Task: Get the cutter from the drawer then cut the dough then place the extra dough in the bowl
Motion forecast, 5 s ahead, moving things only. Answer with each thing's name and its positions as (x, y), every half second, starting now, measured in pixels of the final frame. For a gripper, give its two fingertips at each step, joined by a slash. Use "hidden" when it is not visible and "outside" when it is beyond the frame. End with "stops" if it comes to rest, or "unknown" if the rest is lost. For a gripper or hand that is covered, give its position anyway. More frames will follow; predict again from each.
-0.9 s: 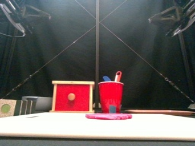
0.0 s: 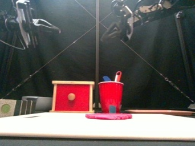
robot's left gripper: (57, 28)/(57, 28) (58, 49)/(58, 49) (60, 62)/(61, 62) (66, 73)/(66, 72) (61, 87)/(72, 71) (63, 94)/(73, 81) (64, 97)/(73, 84) (62, 101)/(74, 85) (63, 103)/(75, 88) (65, 102)/(75, 89) (66, 102)/(75, 91)
robot's right gripper: (103, 45)/(103, 46) (72, 75)/(73, 75) (72, 87)/(72, 87) (74, 90)/(74, 90) (73, 90)/(73, 90) stops

